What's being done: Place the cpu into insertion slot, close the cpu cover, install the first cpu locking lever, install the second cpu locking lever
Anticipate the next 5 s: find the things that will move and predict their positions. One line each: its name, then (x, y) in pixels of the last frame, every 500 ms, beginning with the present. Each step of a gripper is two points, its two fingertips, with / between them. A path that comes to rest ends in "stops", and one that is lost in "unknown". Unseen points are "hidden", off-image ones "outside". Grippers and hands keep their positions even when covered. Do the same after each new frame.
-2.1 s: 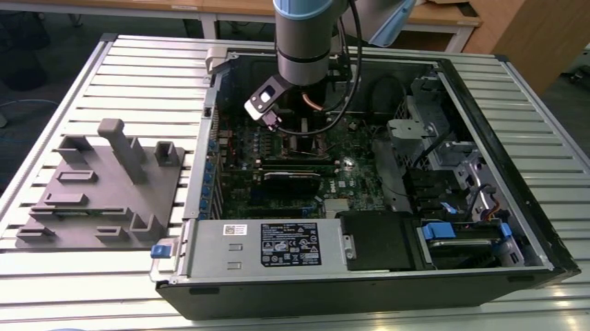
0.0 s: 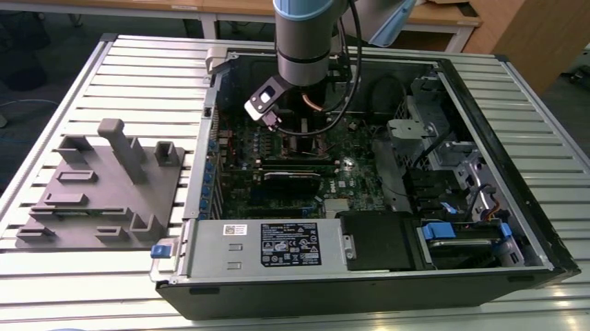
gripper: (302, 156)/(301, 136) (303, 154)/(301, 134) (303, 152)/(302, 132) (303, 152)/(302, 131) (303, 152)/(302, 132) (303, 149)/(302, 136) (302, 144)/(302, 141) stops

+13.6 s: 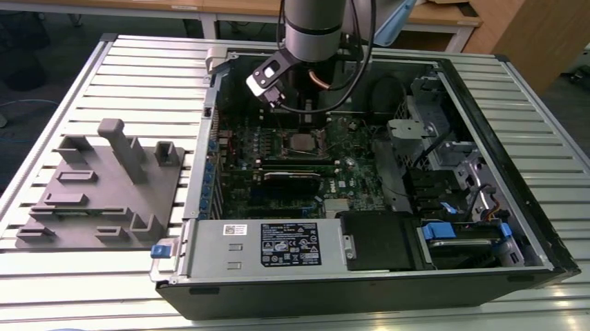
gripper: (304, 133)/(304, 133) (304, 132)/(304, 131) (305, 130)/(305, 129) (305, 129)/(305, 129) (305, 128)/(305, 128) (305, 126)/(305, 126) (306, 124)/(306, 123) (306, 122)/(306, 122) (306, 122)/(306, 122) (308, 122)/(308, 122) (313, 122)/(313, 122)

